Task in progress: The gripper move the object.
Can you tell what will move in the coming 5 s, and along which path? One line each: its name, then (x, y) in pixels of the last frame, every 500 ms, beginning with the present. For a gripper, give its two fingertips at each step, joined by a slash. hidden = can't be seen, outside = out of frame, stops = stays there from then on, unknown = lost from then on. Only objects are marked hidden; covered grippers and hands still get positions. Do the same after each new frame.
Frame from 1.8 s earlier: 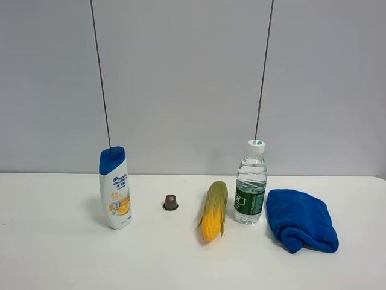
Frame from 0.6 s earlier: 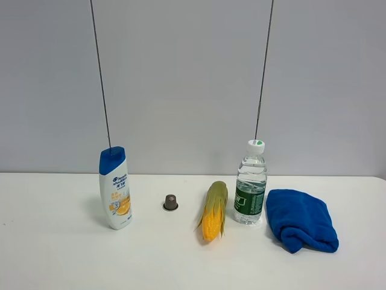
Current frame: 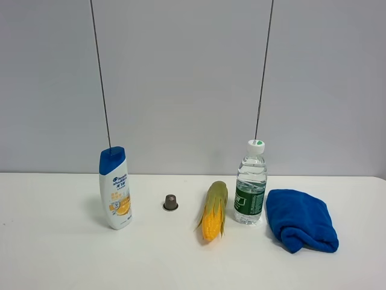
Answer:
clear water bottle with green label: (250, 184) (250, 184) (250, 184) (250, 184) (250, 184) (250, 184) (250, 184) (250, 184) (250, 184) (250, 177) (248, 139)
black robot gripper: outside outside (336, 137)/(327, 126) (292, 179)/(285, 169) (271, 190)/(268, 177) (250, 201)/(250, 184) (238, 196)/(242, 183) (232, 189)/(237, 178) (226, 182)/(232, 173) (225, 177)/(231, 168) (223, 139)/(232, 125)

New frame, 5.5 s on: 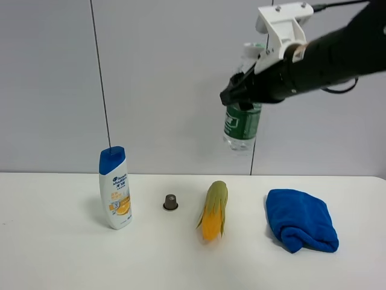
clear water bottle with green label: (245, 100) (189, 100) (148, 122) (141, 139) (140, 137) (148, 123) (158, 114) (165, 137) (168, 148) (168, 153) (169, 158)
black robot gripper: (222, 98)/(232, 81) (162, 99)/(172, 82) (119, 121)/(129, 106) (112, 143)/(121, 127) (112, 143)/(120, 127) (120, 127)/(129, 112) (131, 115)/(140, 100) (139, 139)/(147, 124) (142, 148)/(150, 134) (142, 150)/(150, 137) (142, 153)/(149, 139)

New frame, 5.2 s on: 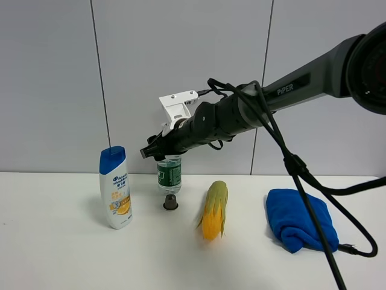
black robot gripper: (142, 153)/(149, 140) (143, 104)/(148, 93) (211, 42)/(208, 31) outside outside outside outside outside outside outside outside

